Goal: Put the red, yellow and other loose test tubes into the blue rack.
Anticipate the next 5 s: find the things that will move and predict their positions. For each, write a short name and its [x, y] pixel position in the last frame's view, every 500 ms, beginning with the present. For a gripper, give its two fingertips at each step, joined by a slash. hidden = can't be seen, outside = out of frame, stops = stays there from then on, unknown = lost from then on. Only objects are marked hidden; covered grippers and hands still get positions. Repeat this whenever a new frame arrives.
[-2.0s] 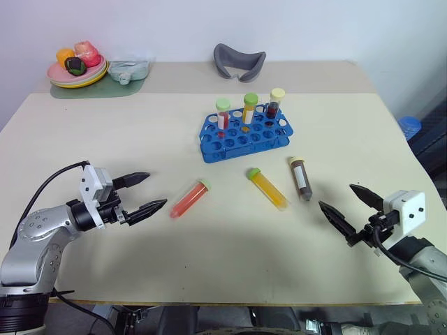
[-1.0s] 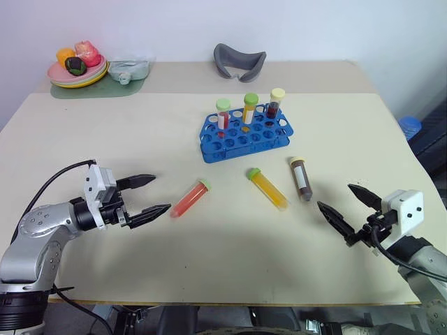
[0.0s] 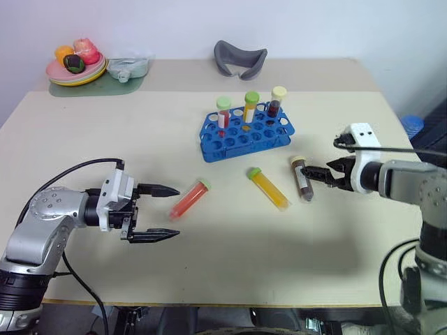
brown test tube with cream cap: [302, 179] [305, 179] [303, 178] [302, 178] [298, 177] [304, 177] [283, 99] [284, 103] [284, 106] [285, 109] [283, 111]
left gripper: [180, 193]/[180, 232] [183, 198]/[184, 237] [186, 201]/[188, 241] [186, 203]/[189, 243] [187, 204]/[190, 245] [184, 205]/[187, 246] [184, 200]/[187, 239] [180, 183]/[190, 217] [177, 167]/[193, 195] [177, 157]/[196, 181] [177, 157]/[197, 181]
right gripper: [300, 170]/[325, 164] [295, 171]/[317, 166] [291, 174]/[310, 170] [291, 174]/[309, 170] [288, 174]/[305, 170] [293, 174]/[308, 170] [273, 89]/[293, 89] [275, 92]/[294, 94] [278, 96]/[294, 99] [278, 100]/[294, 103] [276, 102]/[291, 104]

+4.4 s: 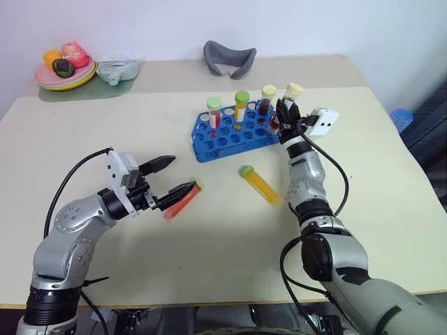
brown test tube with cream cap: [285, 109] [283, 111] [281, 112] [278, 119] [279, 125] stops
yellow test tube with green cap: [263, 186] [262, 186] [262, 186] [261, 186] [261, 187] [262, 187] [264, 188] [263, 188] [262, 188] [238, 160] [248, 117]
left gripper: [177, 157]/[196, 181] [177, 157]/[197, 181] [177, 156]/[198, 181] [178, 157]/[198, 181] [179, 165]/[194, 193] [183, 192]/[184, 229] [183, 199]/[182, 239] [183, 197]/[183, 236] [184, 198]/[185, 237] [182, 198]/[186, 235] [181, 193]/[188, 228]
right gripper: [279, 99]/[294, 103] [276, 102]/[292, 104] [274, 104]/[289, 106] [272, 99]/[296, 98] [274, 119]/[307, 108] [269, 188]/[289, 166] [251, 188]/[270, 172] [246, 194]/[265, 177] [249, 186]/[263, 178] [227, 159]/[241, 150] [237, 108]/[256, 104]

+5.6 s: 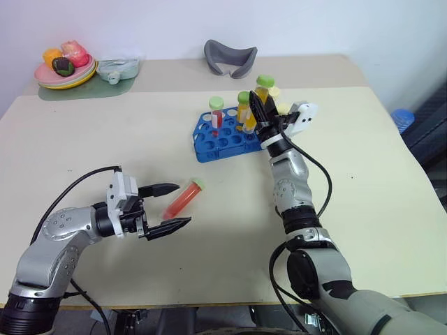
yellow test tube with green cap: [257, 105] [260, 114] [258, 115] [250, 116] [249, 115] [249, 114] [254, 114] stops
left gripper: [180, 186]/[192, 218] [177, 186]/[189, 218] [180, 186]/[193, 218] [180, 184]/[195, 216] [180, 183]/[195, 213] [177, 179]/[193, 209] [175, 177]/[192, 207] [176, 177]/[192, 206] [177, 177]/[193, 206] [174, 170]/[194, 195] [173, 171]/[194, 195]
right gripper: [251, 91]/[269, 95] [254, 101]/[271, 105] [251, 103]/[269, 105] [243, 104]/[261, 107] [242, 104]/[260, 107] [241, 104]/[259, 104] [239, 105]/[266, 100] [242, 117]/[270, 107] [246, 121]/[271, 112] [240, 114]/[266, 105] [247, 112]/[264, 104]

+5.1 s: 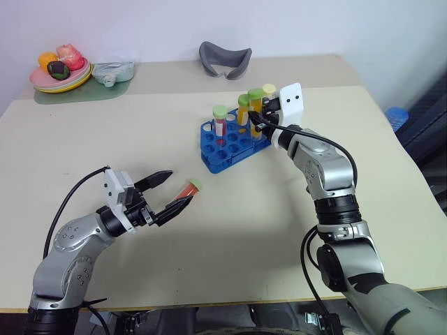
brown test tube with cream cap: [281, 118] [283, 117] [286, 116] [288, 115] [287, 117] [291, 118] [289, 119] [288, 120] stops
yellow test tube with green cap: [256, 114] [264, 113] [275, 116] [272, 123] [269, 130] [270, 132] [266, 130] [263, 129] [261, 128] [258, 126] [257, 126]
blue test tube rack: [242, 135] [244, 135] [249, 137] [250, 138] [250, 138] [252, 138] [250, 136] [248, 135] [247, 133] stops
left gripper: [173, 172]/[193, 195] [173, 172]/[193, 195] [173, 169]/[193, 194] [173, 167]/[193, 191] [173, 166]/[193, 191] [172, 167]/[191, 191] [170, 167]/[189, 191] [167, 167]/[186, 191] [167, 167]/[186, 192] [166, 169]/[185, 192] [161, 169]/[182, 191]
right gripper: [249, 112]/[264, 103] [256, 109]/[275, 107] [267, 112]/[285, 115] [264, 121]/[284, 119] [256, 124]/[282, 119] [256, 161]/[279, 147] [237, 168]/[258, 154] [219, 175]/[237, 161] [210, 178]/[226, 161] [206, 179]/[221, 161] [222, 196]/[235, 173]

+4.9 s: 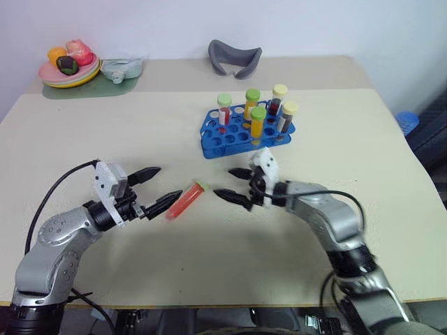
red test tube with green cap: [186, 200] [185, 200] [186, 199] [190, 198] [187, 199] [189, 199] [189, 199] [189, 199] [183, 187] [198, 168] [211, 89]
left gripper: [161, 168]/[183, 191] [158, 173]/[177, 195] [159, 178]/[177, 201] [165, 174]/[183, 198] [175, 179]/[193, 199] [184, 177]/[200, 204] [192, 177]/[204, 202] [192, 179]/[204, 198] [187, 179]/[195, 186] [198, 158]/[210, 165] [204, 70]/[224, 75]
right gripper: [213, 191]/[228, 171] [257, 218]/[262, 180] [253, 210]/[257, 170] [254, 204]/[260, 166] [254, 202]/[261, 165] [254, 203]/[263, 167] [256, 199]/[267, 163] [256, 201]/[268, 165] [258, 201]/[269, 165] [258, 202]/[269, 165] [259, 173]/[277, 140]

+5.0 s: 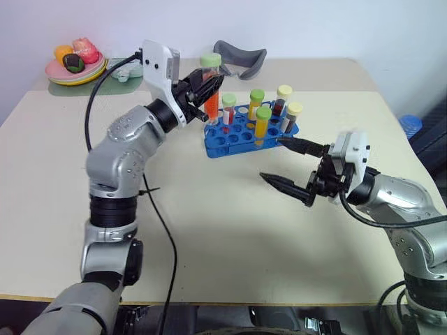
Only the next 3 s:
red test tube with green cap: [211, 89] [226, 113] [234, 119] [239, 121] [240, 121] [235, 130] [235, 130]
left gripper: [204, 70]/[224, 75] [221, 96]/[238, 100] [231, 104]/[247, 110] [235, 106]/[251, 112] [236, 108]/[251, 114] [231, 103]/[259, 117] [214, 105]/[241, 122]
right gripper: [259, 173]/[277, 140] [268, 156]/[294, 134] [271, 155]/[297, 134] [273, 157]/[299, 137] [274, 161]/[300, 140] [279, 160]/[307, 140] [283, 168]/[309, 148]

